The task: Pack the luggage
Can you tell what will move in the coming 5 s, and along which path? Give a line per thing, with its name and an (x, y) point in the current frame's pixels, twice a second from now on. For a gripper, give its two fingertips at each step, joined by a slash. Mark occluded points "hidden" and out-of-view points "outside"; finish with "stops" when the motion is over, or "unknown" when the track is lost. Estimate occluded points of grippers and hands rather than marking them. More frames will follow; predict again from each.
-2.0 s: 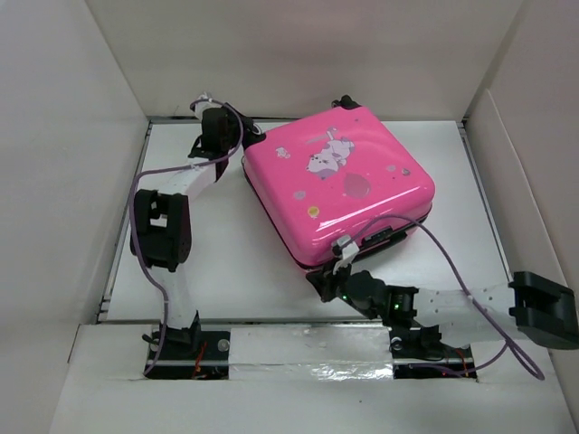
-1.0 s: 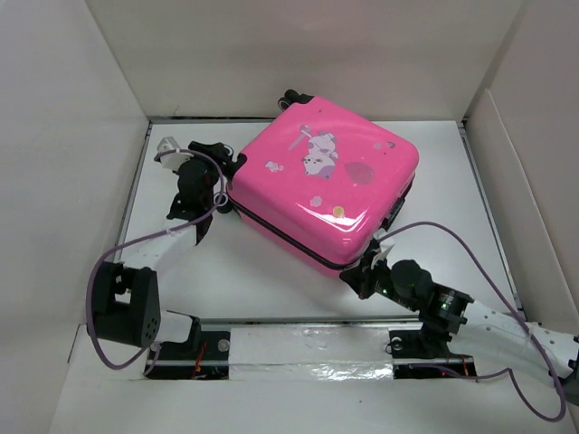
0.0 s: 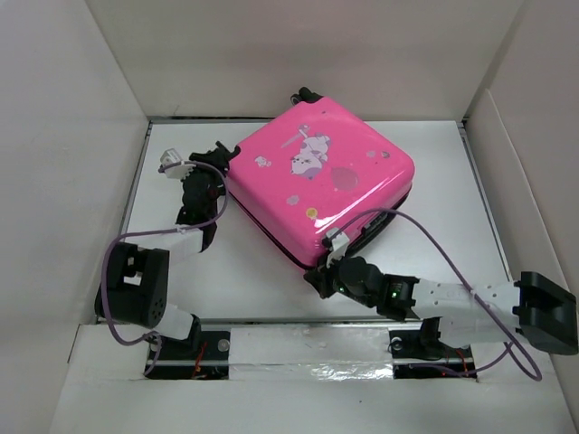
pink hard-shell suitcase: (318, 180) (353, 167) (372, 165) (380, 166) (373, 169) (380, 182) stops
robot's left gripper: (217, 157)/(223, 150) (268, 177)/(272, 175) (295, 191)/(298, 190) (311, 208)/(313, 208) (326, 262)/(327, 262) (265, 174)/(288, 167) (270, 144)/(293, 147) (280, 131)/(300, 140) (291, 139)/(297, 142) (276, 129)/(300, 140) (282, 111)/(304, 122)
robot's right gripper: (305, 271)/(305, 271) (390, 242)/(390, 242) (361, 236)/(361, 236) (320, 235)/(320, 235) (309, 236)/(309, 236) (337, 259)/(337, 259) (340, 265)/(340, 265) stops

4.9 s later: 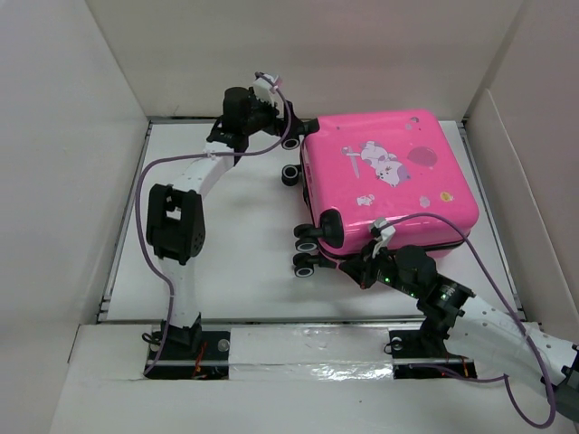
pink hard-shell suitcase: (382, 184) (382, 184) (382, 184) (382, 184) (382, 184) (360, 178) (325, 170) (304, 173) stops
robot's left gripper: (280, 112)/(303, 123) (293, 115)/(306, 123) (281, 129)/(293, 137) (284, 136)/(300, 146) (289, 136)/(301, 142) (260, 155)/(272, 155) (249, 207)/(260, 205) (295, 231)/(298, 232) (293, 241)/(313, 253) (303, 237)/(316, 257) (323, 244)/(342, 261)
robot's right gripper: (338, 265)/(338, 265) (338, 265)/(338, 265) (341, 267)/(341, 267) (340, 268)/(340, 268) (339, 265)/(339, 265) (347, 263)/(347, 263) (365, 226)/(365, 226) (341, 247)/(341, 247) (345, 241)/(345, 241) stops

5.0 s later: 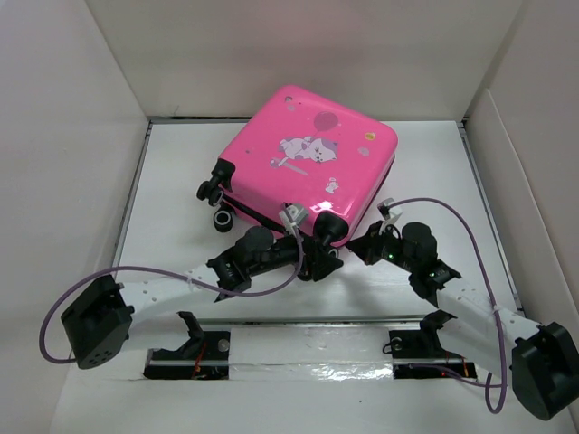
pink hard-shell suitcase: (306, 173) (308, 171) (312, 165) (320, 154) (327, 165) (327, 166) (327, 166) (329, 166) (332, 165) (332, 165) (337, 161)
robot's left gripper: (323, 244)/(342, 261) (341, 235)/(352, 242) (345, 226)/(355, 230) (353, 214)/(363, 217) (281, 188)/(310, 190) (214, 188)/(249, 185) (221, 185)/(250, 190) (235, 193)/(256, 196) (334, 244)/(335, 245) (357, 239)/(375, 255) (382, 234)/(394, 242)
robot's right gripper: (347, 241)/(347, 241) (349, 246)/(349, 246) (347, 246)/(347, 246) (335, 230)/(335, 230) (345, 243)/(345, 243) (343, 246)/(343, 246) (342, 248)/(342, 248) (350, 245)/(350, 245) (368, 234)/(368, 234) (367, 235)/(367, 235) (375, 234)/(375, 234)

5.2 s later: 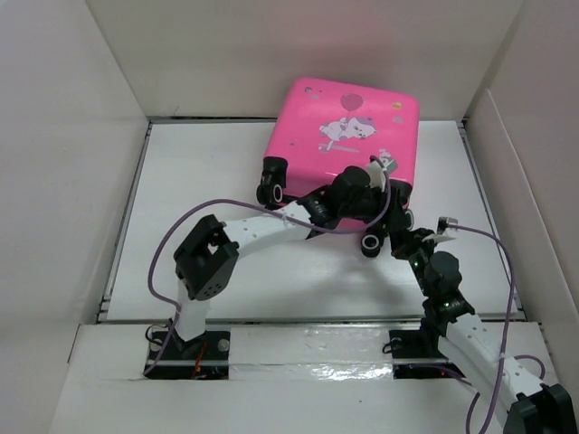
pink hard-shell suitcase: (341, 158) (357, 156) (356, 157) (356, 157) (362, 158) (378, 164) stops
robot's left gripper: (396, 219)/(410, 225) (411, 215)/(434, 226) (287, 185)/(314, 188) (264, 203)/(294, 204) (281, 198)/(295, 200) (321, 227)/(336, 232) (312, 227)/(326, 233) (285, 220)/(295, 221) (303, 225)/(309, 226) (311, 218)/(317, 219) (313, 214)/(318, 215)
robot's right gripper: (387, 227)/(387, 227) (386, 223)/(386, 223) (378, 230)/(378, 230) (376, 231)/(376, 231) (368, 229)/(368, 229) (317, 225)/(317, 225) (287, 241)/(287, 241) (301, 254)/(303, 253) (325, 237)/(333, 233) (318, 238)/(332, 232) (320, 235)/(334, 230)

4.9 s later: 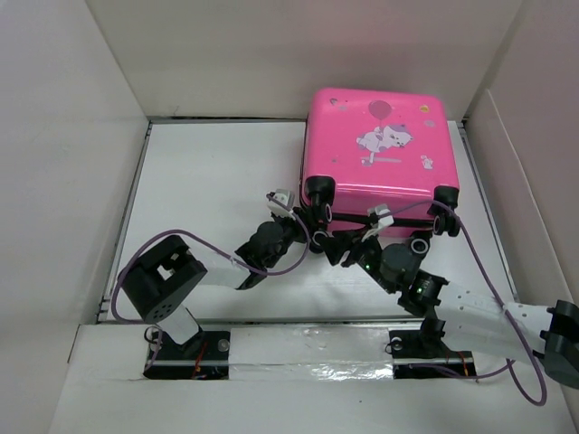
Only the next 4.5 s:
pink hard-shell suitcase: (379, 165) (380, 165) (380, 165) (379, 164) (376, 164) (380, 165) (384, 169) (378, 176) (371, 184) (356, 191)
robot's left gripper: (312, 213)/(318, 215) (311, 215)/(320, 217) (316, 220)/(317, 220) (315, 219)/(316, 219) (309, 215)/(310, 215) (307, 214)/(308, 214) (302, 211)/(303, 211) (302, 201)/(303, 202) (240, 191)/(264, 183) (216, 203)/(237, 196)
robot's right gripper: (319, 236)/(333, 231) (323, 232)/(336, 227) (322, 233)/(336, 227) (312, 220)/(339, 215) (303, 204)/(328, 204) (312, 209)/(330, 209) (325, 223)/(343, 221) (323, 231)/(340, 228) (298, 244)/(315, 237) (271, 255)/(299, 234)

